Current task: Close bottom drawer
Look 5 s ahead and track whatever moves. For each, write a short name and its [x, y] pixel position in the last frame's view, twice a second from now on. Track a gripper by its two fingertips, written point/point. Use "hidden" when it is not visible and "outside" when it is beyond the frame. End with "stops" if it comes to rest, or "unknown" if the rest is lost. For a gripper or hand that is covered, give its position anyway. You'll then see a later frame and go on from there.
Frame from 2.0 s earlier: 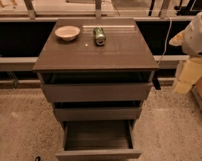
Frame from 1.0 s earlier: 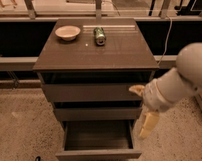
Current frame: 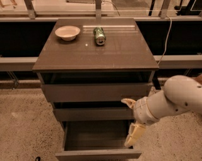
robot gripper: [122, 101]/[126, 146] [114, 108]/[119, 151] [106, 116]/[112, 156] [102, 122]/[107, 159] [103, 125]/[107, 160] [104, 129]/[107, 160] [104, 130]/[107, 160] [105, 131]/[106, 160] [106, 133]/[106, 160] [105, 137]/[105, 157] [104, 143]/[104, 154]

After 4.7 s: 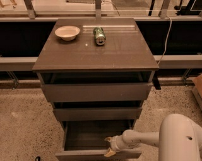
grey drawer: [98, 140] [98, 137] [98, 130] stops
robot gripper: [104, 140]/[104, 156] [104, 142]/[104, 151] [104, 136]/[105, 141] [104, 129]/[103, 139] [105, 123]/[103, 144] [105, 123]/[103, 150] [103, 130]/[100, 154] [101, 141]/[100, 150] [100, 147]/[100, 148] [98, 149]/[98, 151] [97, 151]/[97, 153]

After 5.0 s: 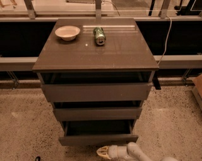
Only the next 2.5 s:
grey drawer: [98, 129] [98, 129] [98, 129] [98, 128] [98, 125] [98, 123]
robot gripper: [97, 151]/[97, 153] [94, 149]/[94, 150] [92, 145]/[92, 147] [92, 142]/[92, 143] [91, 137]/[91, 139] [90, 134]/[90, 136]

